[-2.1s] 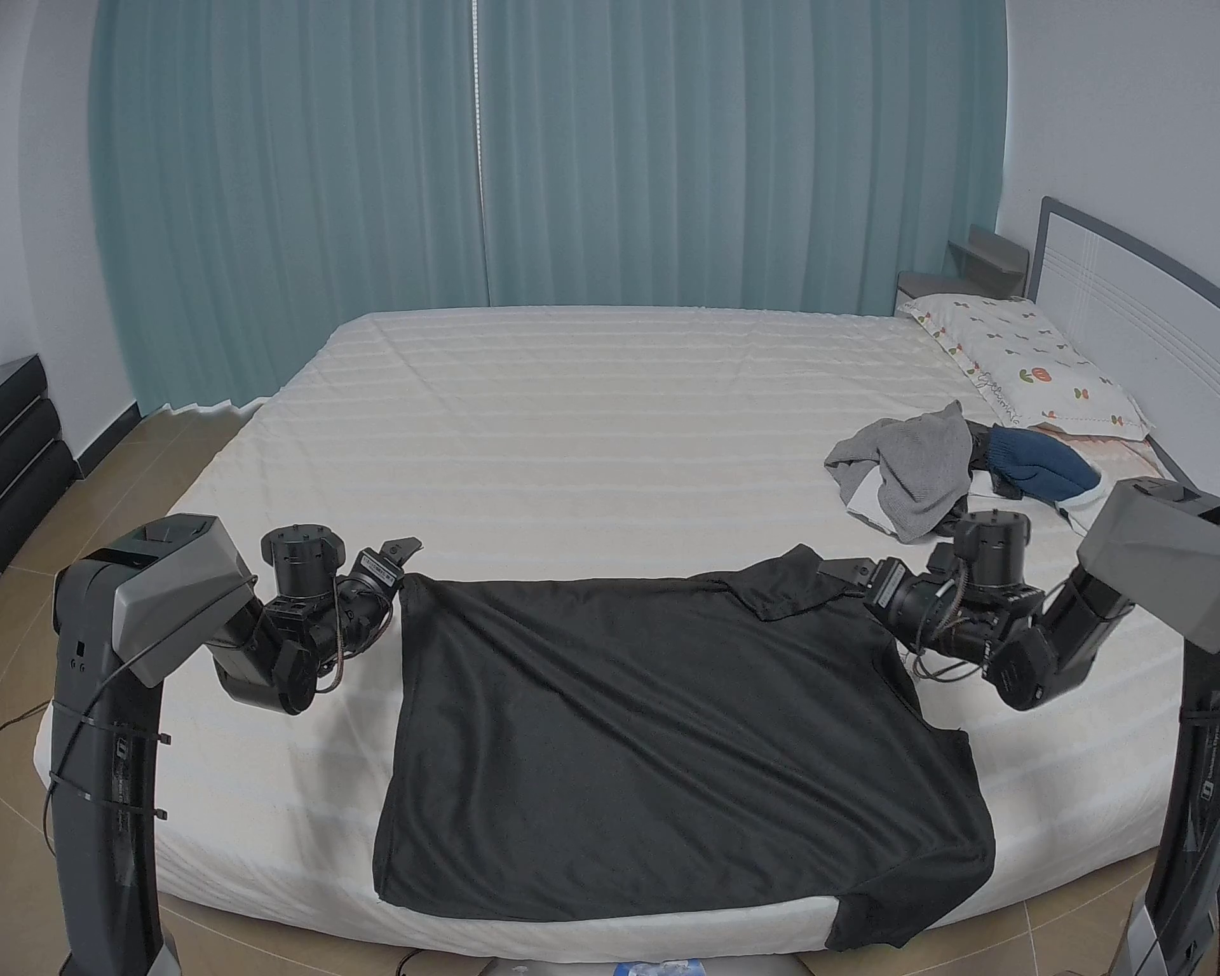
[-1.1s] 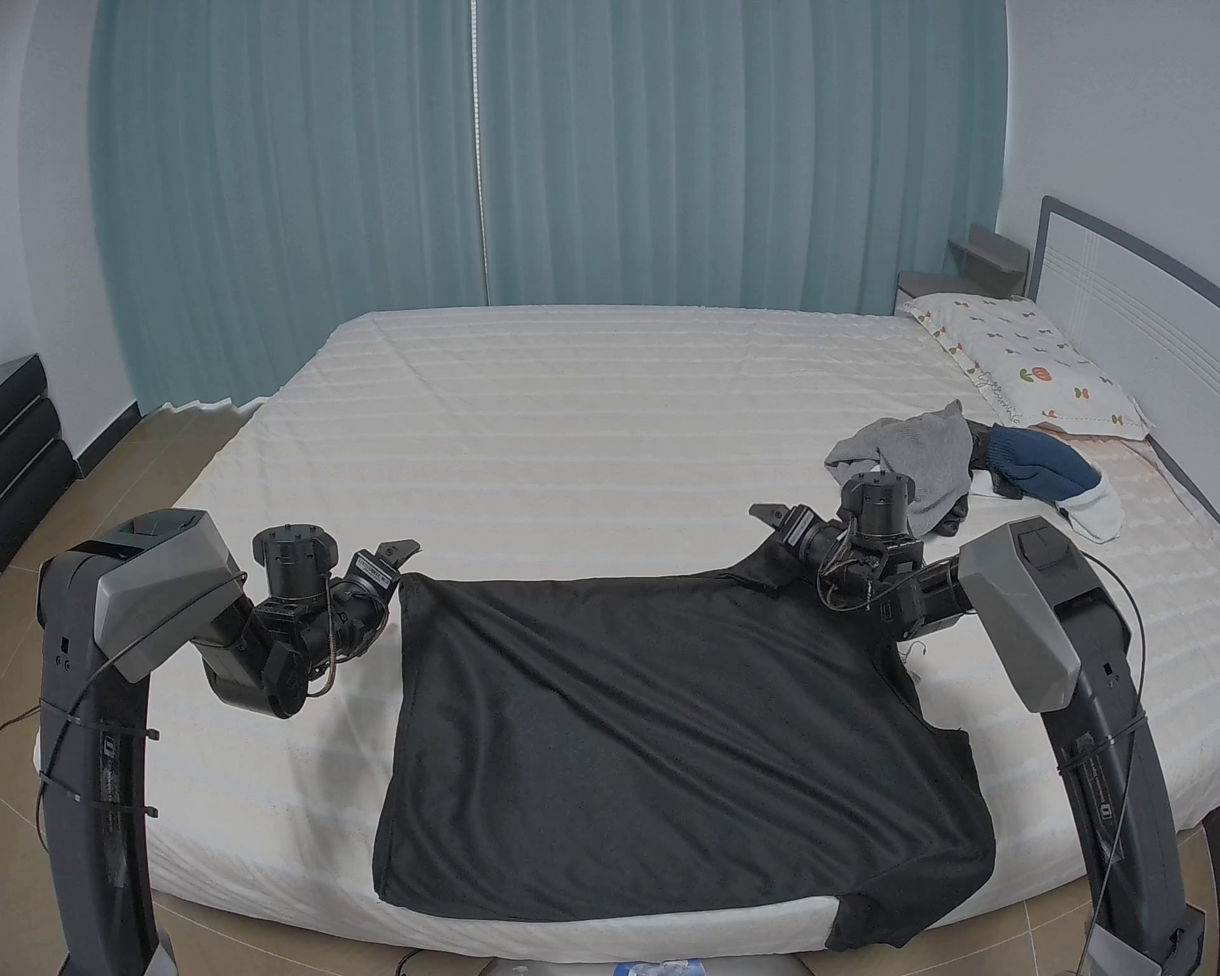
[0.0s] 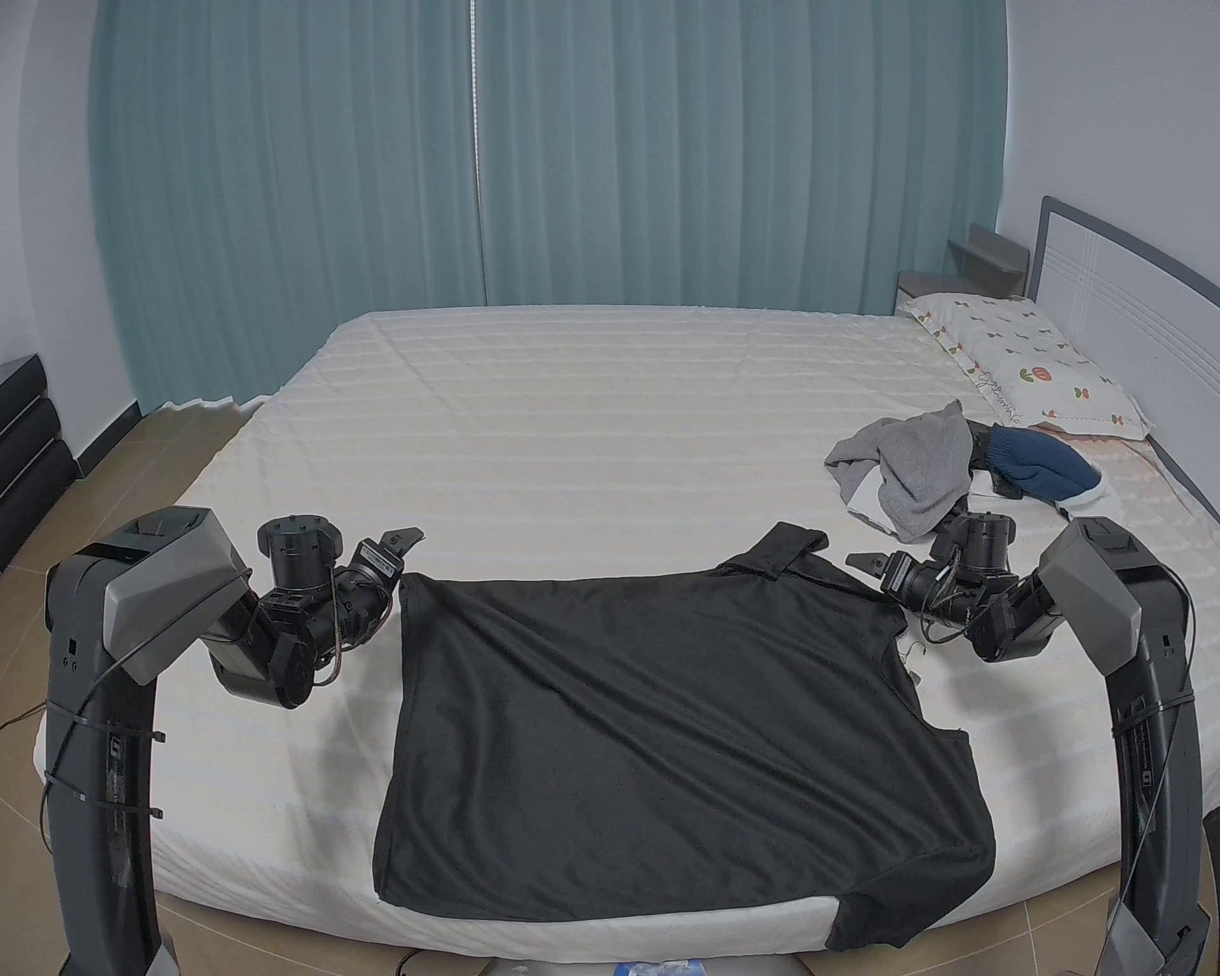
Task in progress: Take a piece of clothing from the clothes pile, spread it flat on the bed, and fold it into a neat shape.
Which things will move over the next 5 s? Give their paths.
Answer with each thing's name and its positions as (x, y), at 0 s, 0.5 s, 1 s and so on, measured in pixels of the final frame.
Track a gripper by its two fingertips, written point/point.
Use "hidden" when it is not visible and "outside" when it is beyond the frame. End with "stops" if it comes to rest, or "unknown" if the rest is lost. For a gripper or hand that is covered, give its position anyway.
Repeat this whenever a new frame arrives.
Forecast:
robot's left gripper: (389, 597)/(420, 536) (392, 598)/(424, 539) (393, 602)/(428, 545) (403, 608)/(443, 556) (394, 602)/(435, 549) (408, 591)/(426, 569) (398, 560)/(400, 557) (389, 547)/(391, 544) (405, 597)/(444, 545) (425, 581)/(430, 575) (412, 567)/(414, 565)
robot's right gripper: (855, 557)/(896, 586) (866, 581)/(880, 591) (882, 550)/(885, 551) (886, 536)/(888, 537) (884, 541)/(886, 543) (883, 540)/(885, 542) (891, 522)/(894, 524) (893, 518)/(896, 520) (891, 526)/(893, 527) stops

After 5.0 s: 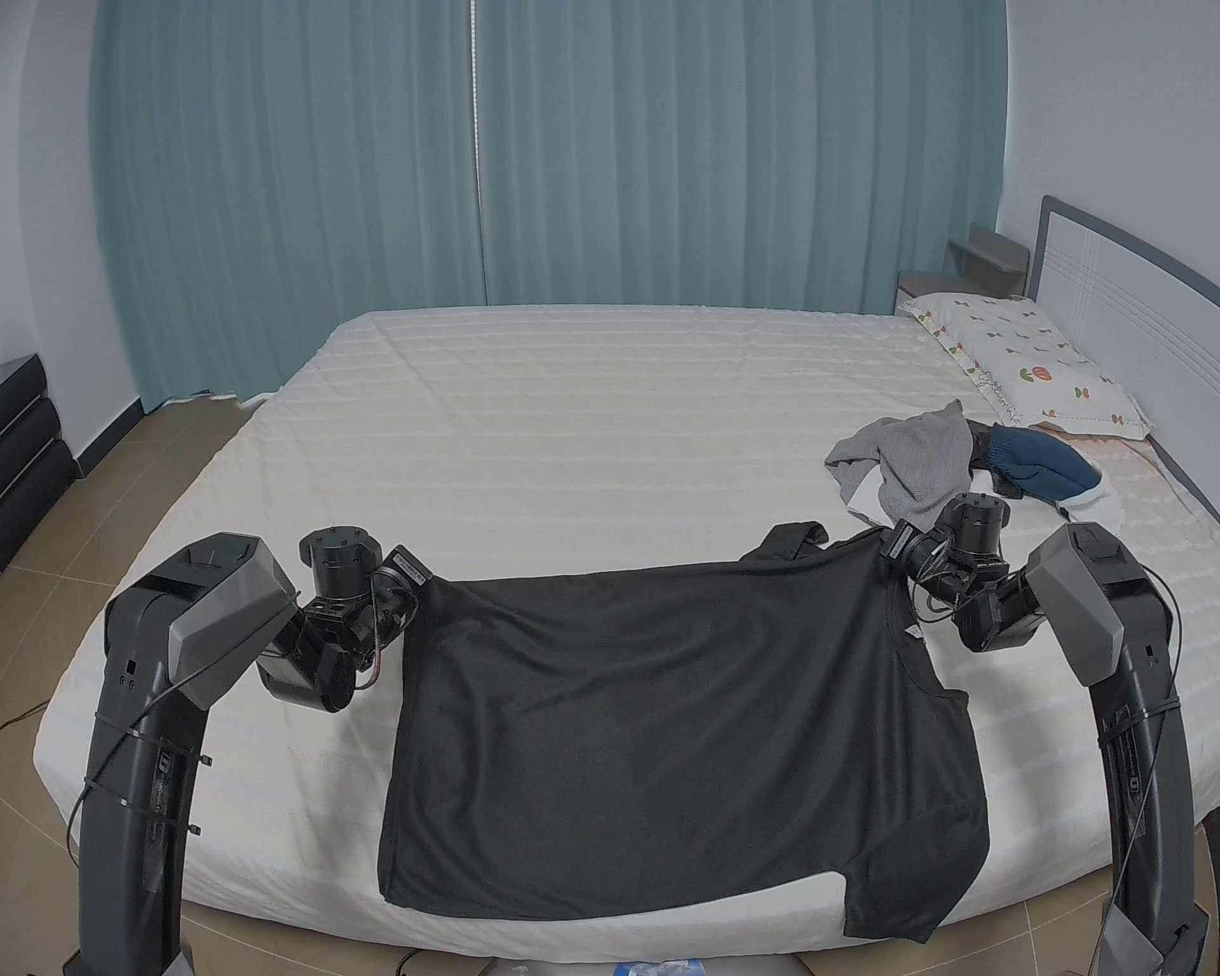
black t-shirt: (686, 719) (686, 719) (686, 719) (685, 711) (681, 693) (681, 700) (681, 700) (681, 700) (679, 679) (670, 661) (657, 644)
robot's left gripper: (412, 567)/(414, 565) (399, 602)/(438, 558) (419, 599)/(438, 578) (411, 570)/(414, 568) (385, 548)/(387, 545) (376, 567)/(399, 536) (367, 588)/(407, 535) (360, 600)/(401, 542) (355, 681)/(400, 616) (362, 745)/(404, 676) (370, 751)/(414, 683)
robot's right gripper: (890, 527)/(893, 529) (890, 529)/(893, 530) (889, 531)/(891, 533) (888, 531)/(891, 533) (895, 510)/(897, 512) (874, 515)/(884, 522) (868, 520)/(913, 551) (901, 543)/(946, 579) (929, 628)/(968, 670) (947, 659)/(977, 707) (947, 660)/(978, 707)

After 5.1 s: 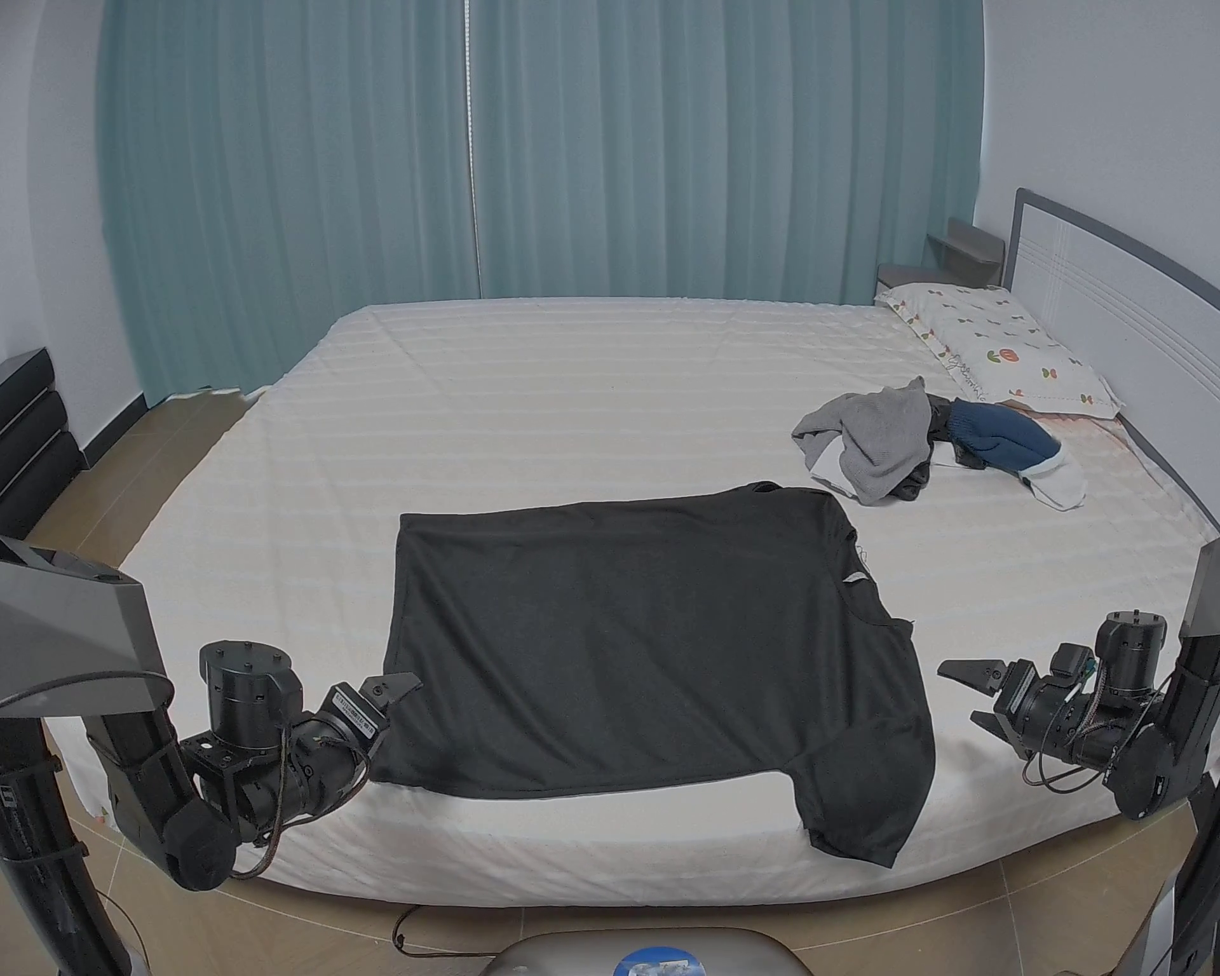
black t-shirt: (654, 640) (629, 650) (629, 650) (626, 652) (624, 653) (620, 656) (615, 659) (612, 663) (610, 670) stops
robot's left gripper: (370, 752)/(414, 684) (341, 775)/(397, 721) (328, 792)/(384, 741) (343, 781)/(367, 758) (332, 792)/(336, 790) (309, 807)/(313, 805) (307, 809)/(311, 807) (296, 811)/(300, 809) (288, 820)/(293, 818) (256, 822)/(330, 803) (260, 785)/(326, 753)
robot's right gripper: (947, 659)/(978, 707) (941, 671)/(974, 717) (938, 675)/(971, 721) (934, 679)/(967, 724) (912, 708)/(954, 745) (871, 758)/(919, 783) (837, 769)/(881, 785) (871, 799)/(874, 800) (877, 813)/(880, 814) (850, 787)/(904, 802) (864, 746)/(911, 774)

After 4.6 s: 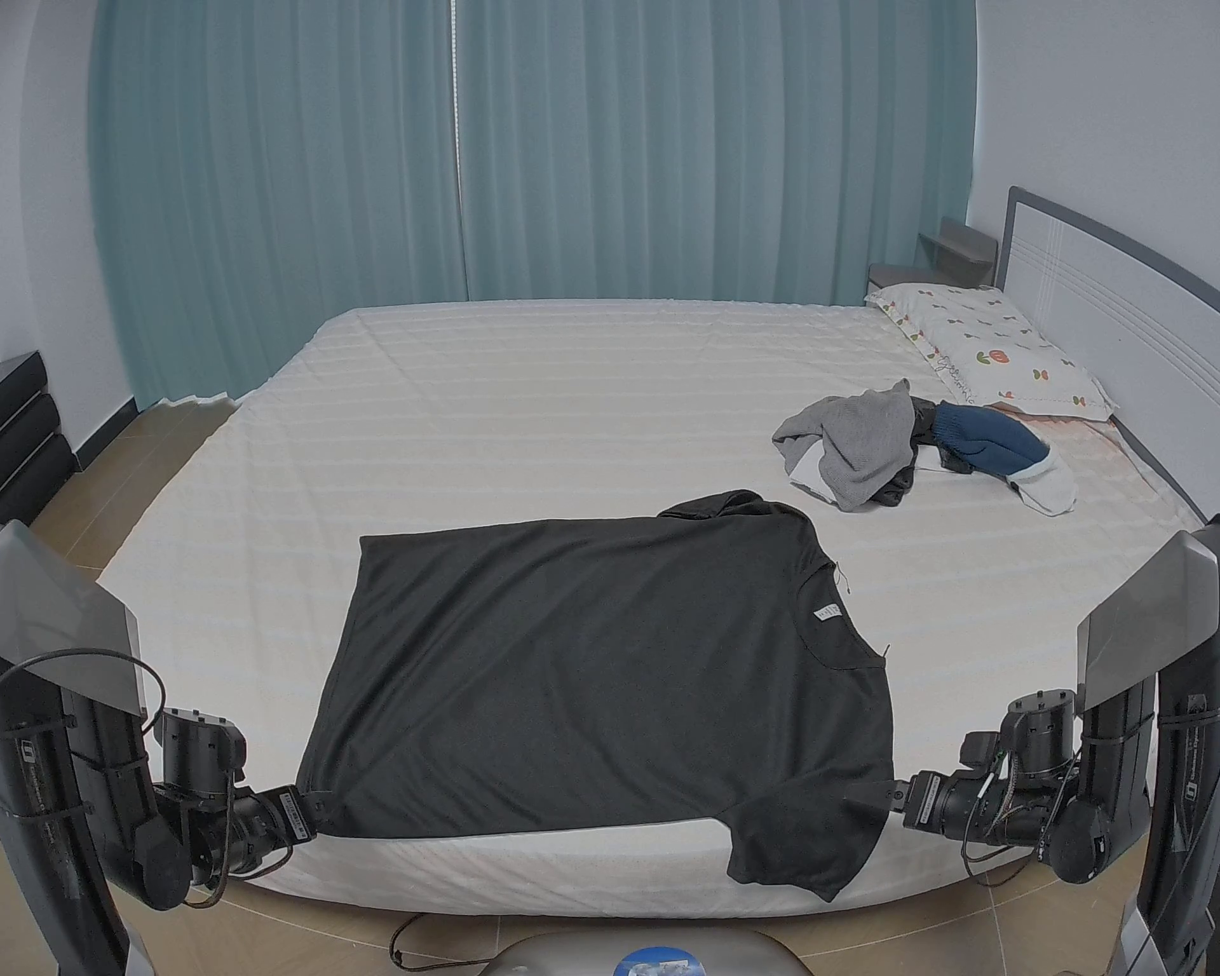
black t-shirt: (610, 673) (612, 674) (627, 678) (648, 690) (648, 720) (648, 738) stops
robot's left gripper: (255, 814)/(329, 795) (260, 779)/(325, 743) (261, 772)/(325, 735) (262, 765)/(325, 727) (262, 755)/(321, 711) (265, 744)/(320, 695) (289, 683)/(338, 628) (341, 581)/(387, 527) (370, 590)/(409, 537) (371, 598)/(410, 546) (371, 604)/(411, 552)
robot's right gripper: (853, 777)/(905, 794) (866, 743)/(912, 771) (875, 729)/(919, 759) (878, 720)/(921, 751) (879, 701)/(921, 735) (853, 617)/(897, 656) (835, 529)/(880, 571) (833, 520)/(880, 558) (825, 518)/(869, 549) (852, 555)/(855, 556) (860, 581)/(863, 582)

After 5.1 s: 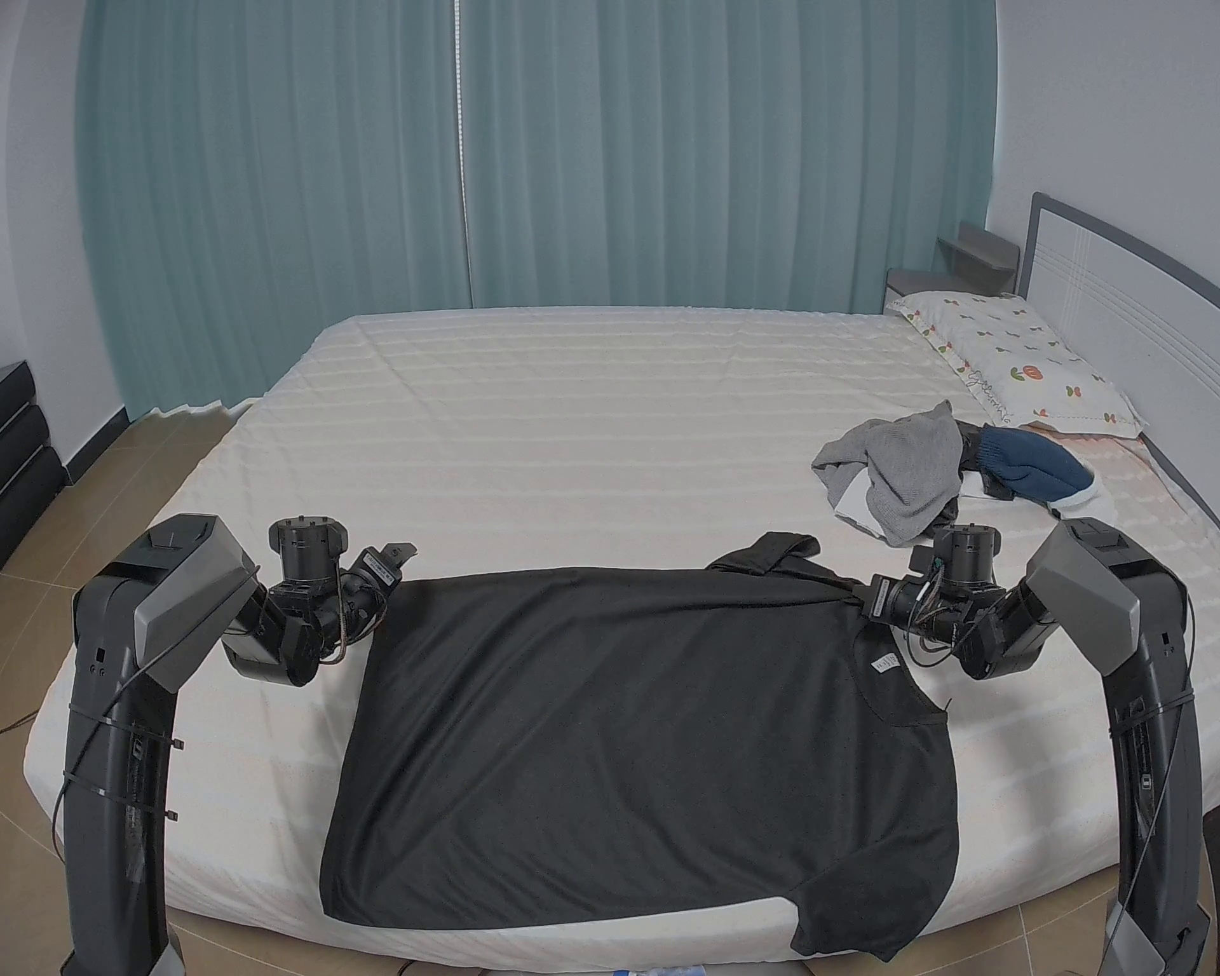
robot's right gripper: (862, 585)/(865, 585) (860, 607)/(865, 607) (839, 543)/(890, 553) (768, 504)/(816, 546) (747, 533)/(795, 577) (734, 535)/(780, 578) (753, 460)/(789, 499) (793, 469)/(830, 508) (785, 512)/(835, 532) (806, 541)/(813, 543) (825, 520)/(828, 521)

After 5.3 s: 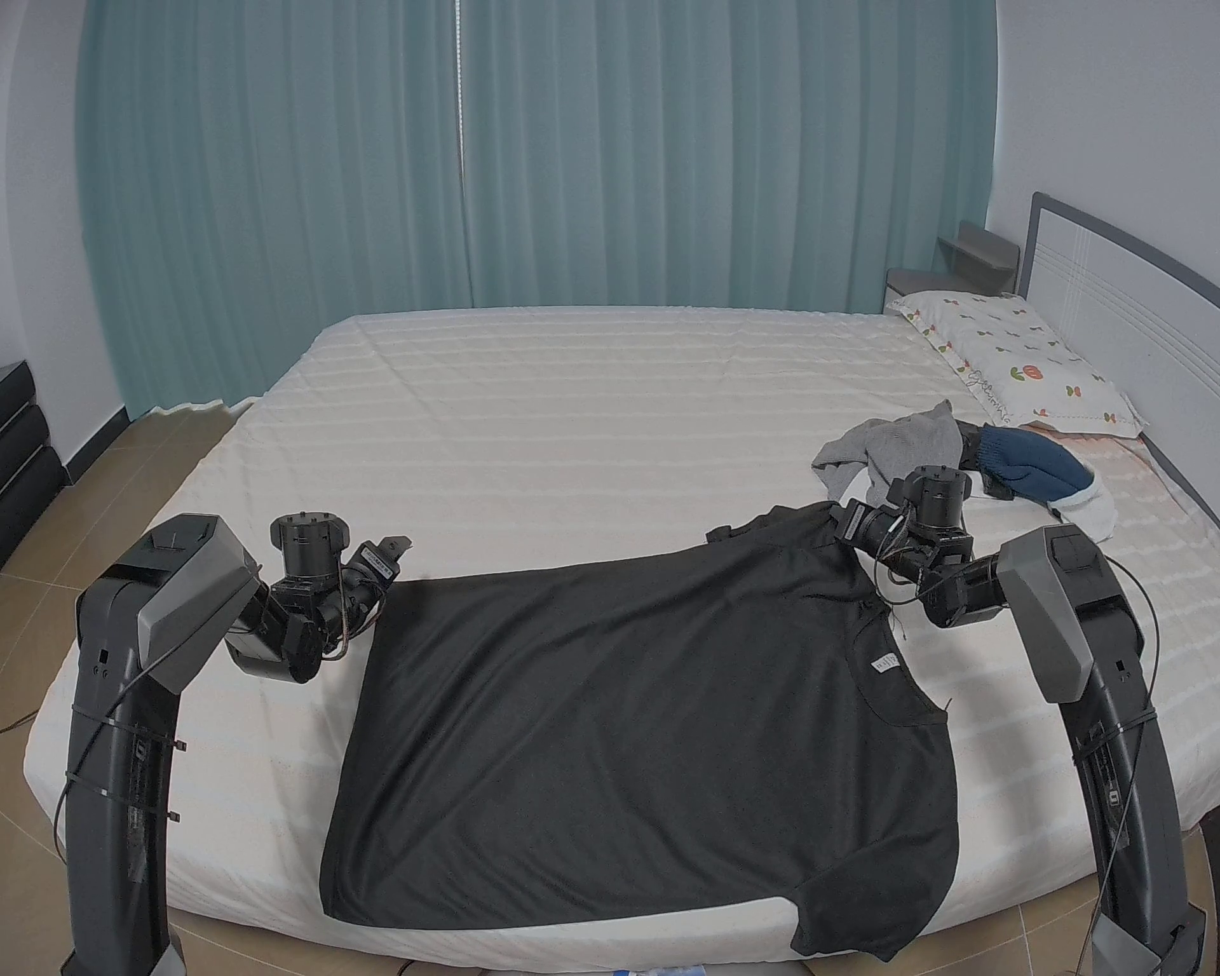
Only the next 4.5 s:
robot's left gripper: (367, 596)/(407, 544) (373, 592)/(414, 542) (399, 570)/(401, 567) (372, 550)/(374, 547) (356, 534)/(358, 531) (359, 544)/(361, 541) (366, 562)/(376, 550) (342, 582)/(383, 530) (324, 595)/(366, 538) (316, 698)/(362, 634)
robot's right gripper: (841, 501)/(844, 502) (842, 501)/(845, 502) (839, 504)/(842, 506) (845, 484)/(848, 485) (858, 474)/(861, 475) (852, 494)/(855, 495) (834, 525)/(845, 530) (833, 488)/(882, 512) (861, 524)/(911, 554) (901, 611)/(946, 653)

